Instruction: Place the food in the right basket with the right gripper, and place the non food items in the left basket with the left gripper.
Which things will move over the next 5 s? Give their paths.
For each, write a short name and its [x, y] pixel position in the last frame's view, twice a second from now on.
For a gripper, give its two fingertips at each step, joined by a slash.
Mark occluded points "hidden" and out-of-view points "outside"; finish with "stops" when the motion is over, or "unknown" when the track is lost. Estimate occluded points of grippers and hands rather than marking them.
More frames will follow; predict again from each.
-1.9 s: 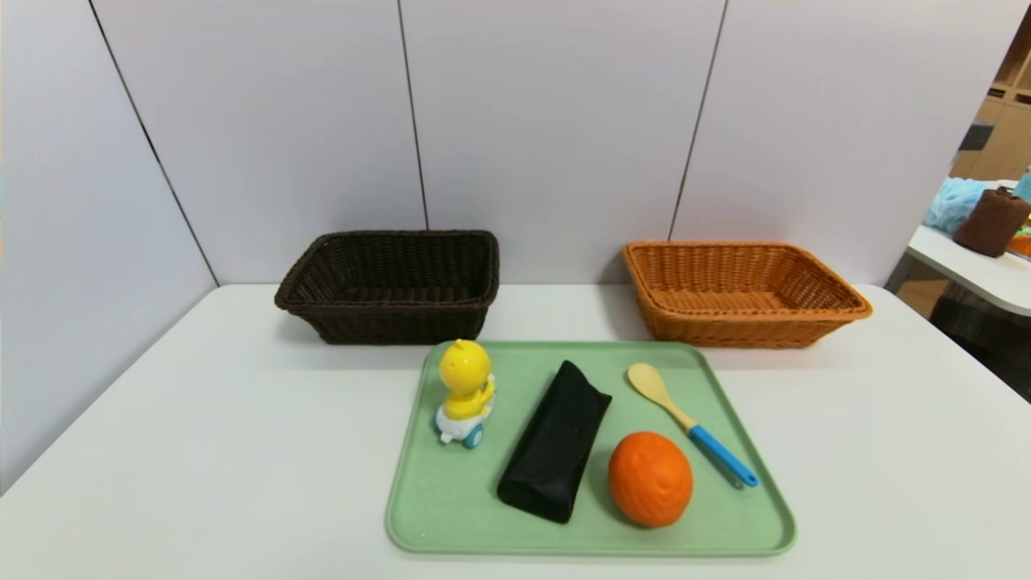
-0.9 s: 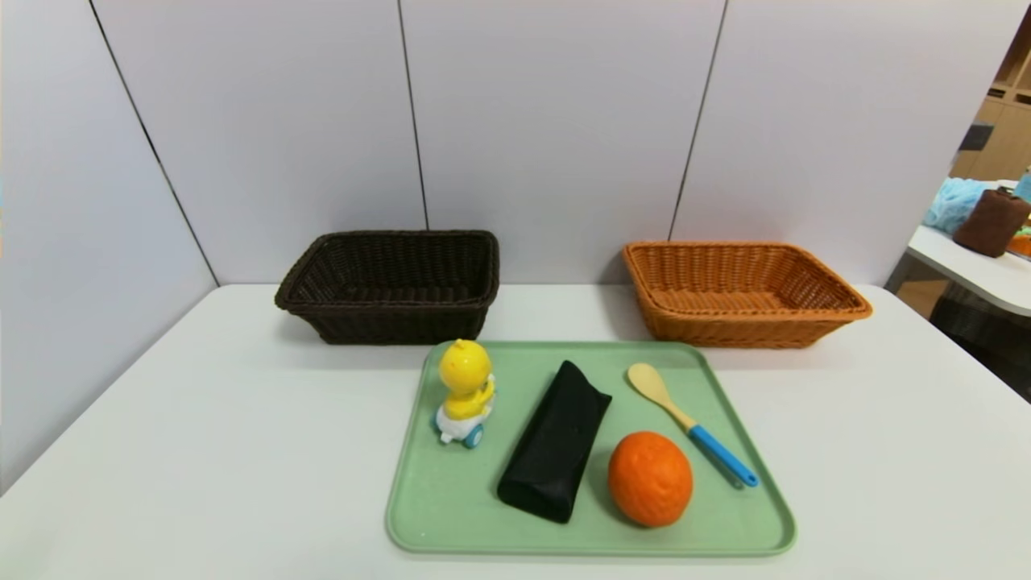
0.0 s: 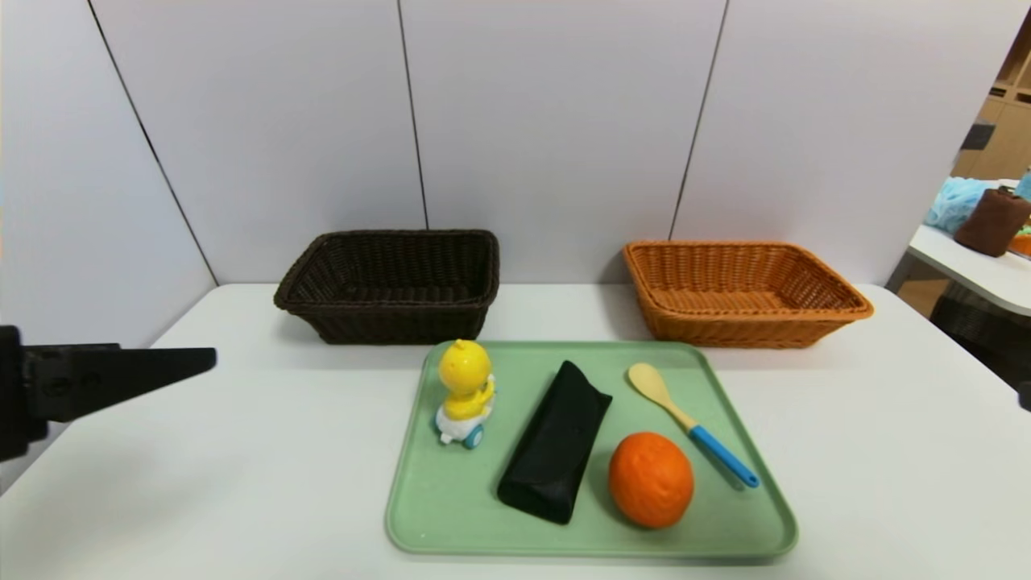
robot's left gripper: [134, 359]/[225, 360] [250, 425]/[344, 443] [255, 437]/[350, 457] stops
robot's right gripper: [992, 401]/[1011, 353] [786, 441]/[845, 395] [795, 488]/[870, 438] [753, 494]/[857, 461] [686, 509]/[786, 478] [643, 498]/[734, 468] [626, 497]/[712, 466] [620, 500]/[702, 468] [615, 499]/[695, 468] [609, 501]/[686, 471] [606, 508]/[683, 476]

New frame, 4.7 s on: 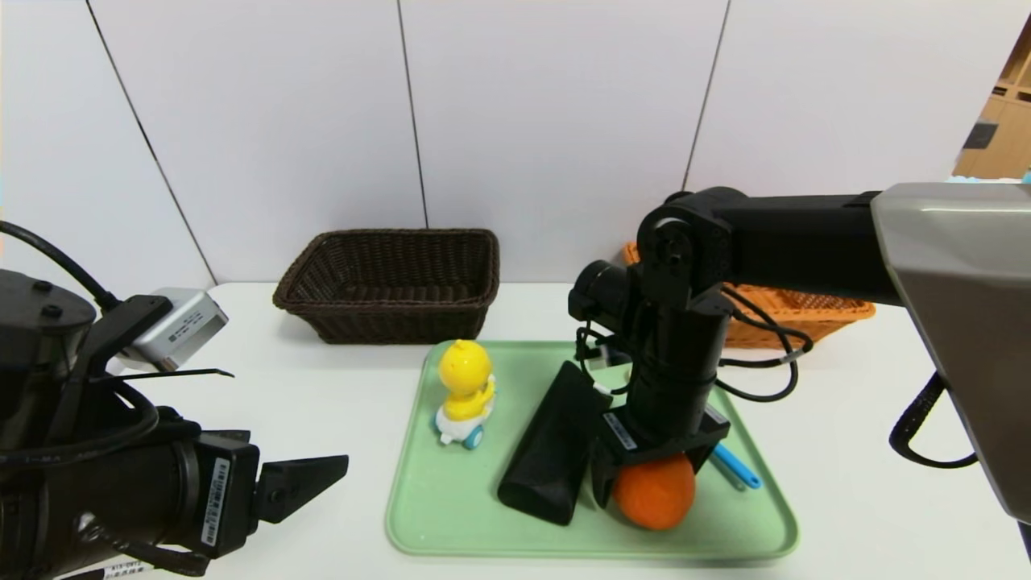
orange fruit: [651, 480] [651, 480] [651, 480] [653, 481] [654, 482] [657, 475] [667, 455] [712, 348] [757, 242] [778, 219] [767, 243]
robot's right gripper: [608, 505]/[685, 474] [608, 507]/[685, 474] [608, 509]/[685, 474] [613, 512]/[692, 475] [622, 512]/[693, 478] [632, 507]/[685, 482] [633, 484]/[687, 459] [674, 392]/[727, 368] [728, 257]/[779, 242] [749, 232]/[798, 222] [740, 255]/[784, 248]

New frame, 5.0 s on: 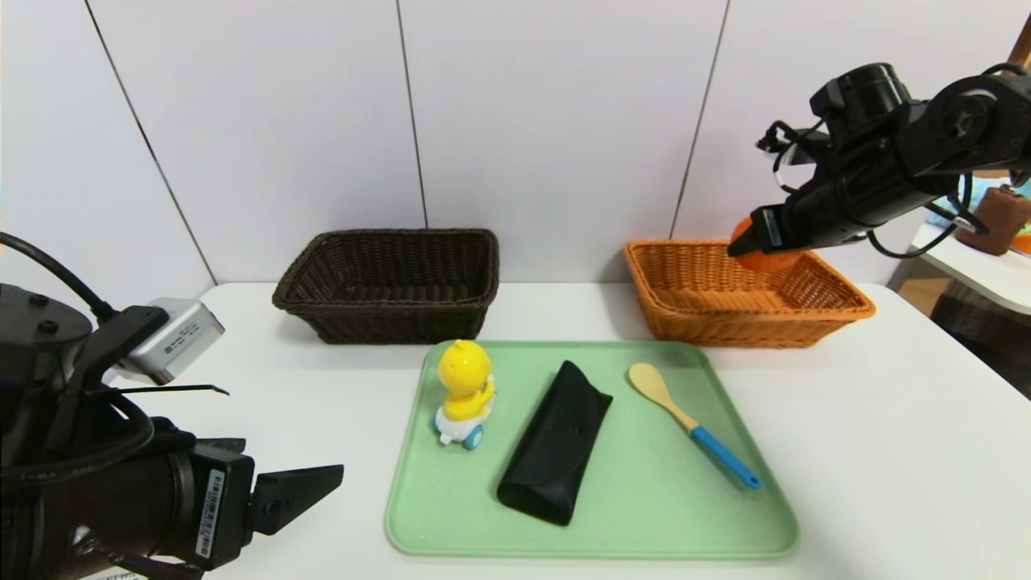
orange fruit: [767, 243] [753, 266] [746, 275] [741, 281] stops
robot's right gripper: [740, 255]/[784, 248] [728, 278]/[769, 271] [722, 285]/[762, 277] [717, 289]/[764, 279] [717, 278]/[774, 267] [728, 232]/[796, 217] [769, 281]/[851, 269] [768, 435]/[848, 408] [735, 462]/[813, 435] [726, 478]/[800, 447] [715, 468]/[784, 436]

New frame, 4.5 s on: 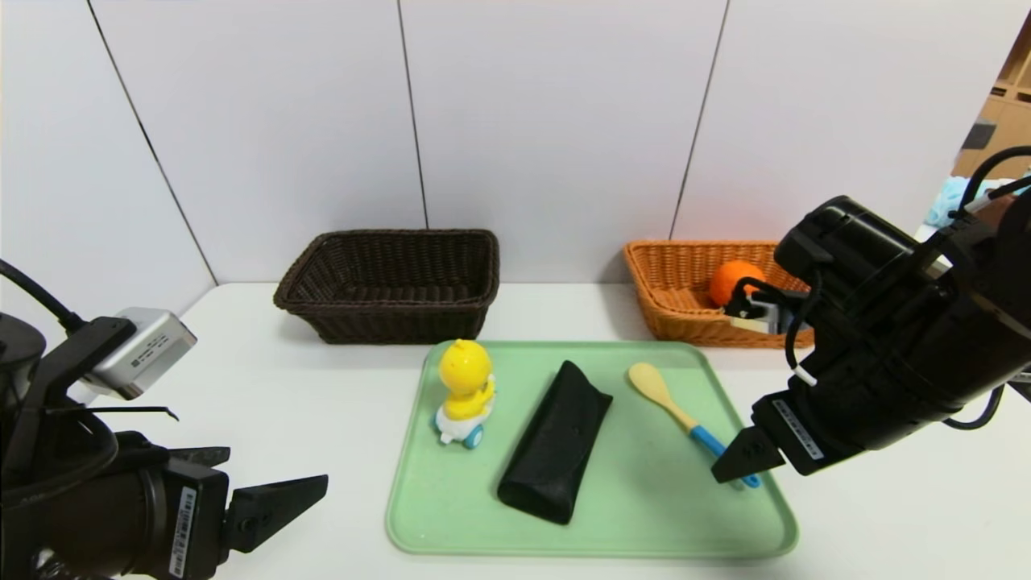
wooden spoon with blue handle: [688, 422] [688, 422] [688, 422] [688, 422] [688, 422] [688, 422] [688, 422] [688, 422] [691, 421] [694, 415] [691, 364]
robot's right gripper: [726, 477]/[800, 447] [712, 465]/[781, 433] [696, 450]/[762, 418] [685, 446]/[745, 413] [670, 439]/[728, 407] [666, 447]/[723, 414] [668, 453]/[724, 419] [674, 456]/[722, 425] [699, 436]/[703, 434] [699, 426]/[703, 424] [696, 382]/[700, 379]

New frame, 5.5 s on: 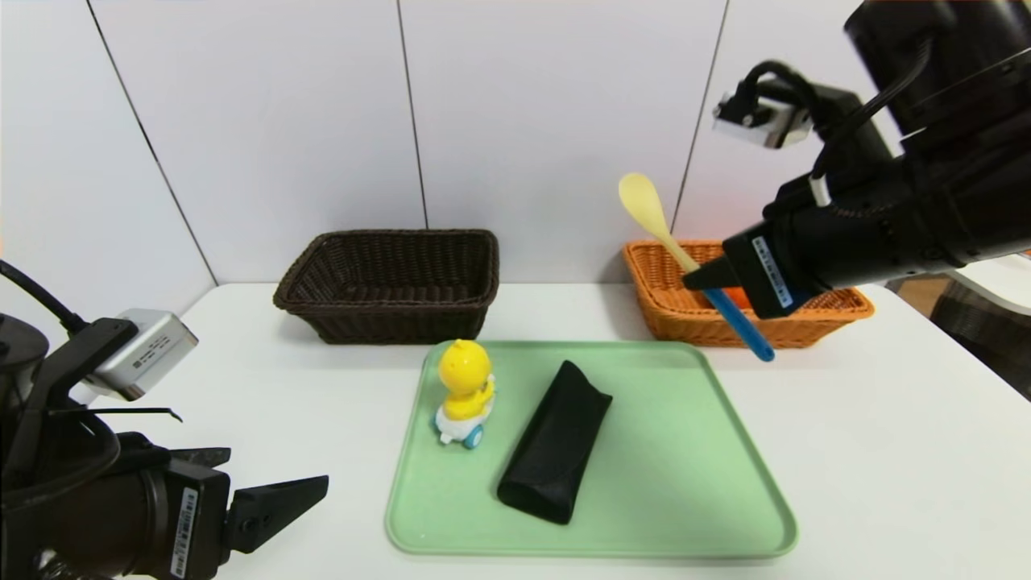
wooden spoon with blue handle: [688, 261] [636, 149] [547, 94] [483, 88] [441, 128] [440, 189] [440, 211] [438, 226] [428, 254] [412, 289] [403, 306]
robot's right gripper: [695, 277]/[700, 274] [644, 163]/[650, 161] [548, 127]/[554, 125] [481, 117]/[487, 116] [445, 160]/[450, 158] [445, 212]/[450, 210] [446, 234]/[450, 232] [446, 244]/[451, 242] [444, 247]/[453, 243] [429, 254]/[468, 235] [434, 242]/[491, 225]

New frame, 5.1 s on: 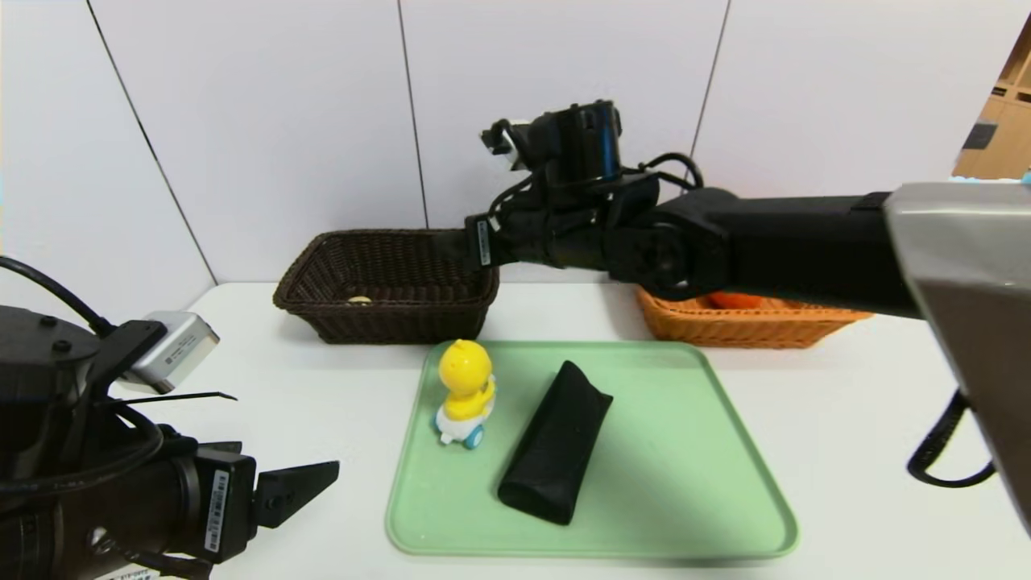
robot's left gripper: [240, 449]/[333, 465] [239, 445]/[332, 461] [232, 448]/[325, 465] [247, 435]/[340, 454] [319, 398]/[418, 408] [374, 398]/[468, 399] [393, 403]/[483, 406] [420, 401]/[506, 403] [428, 402]/[512, 404] [424, 401]/[506, 403] [417, 391]/[496, 394]
robot's right gripper: [445, 238]/[506, 222] [524, 230]/[597, 211] [684, 312]/[754, 281] [781, 400]/[847, 358] [797, 418]/[861, 373] [809, 427]/[872, 380] [812, 433]/[875, 384] [818, 443]/[880, 392] stops

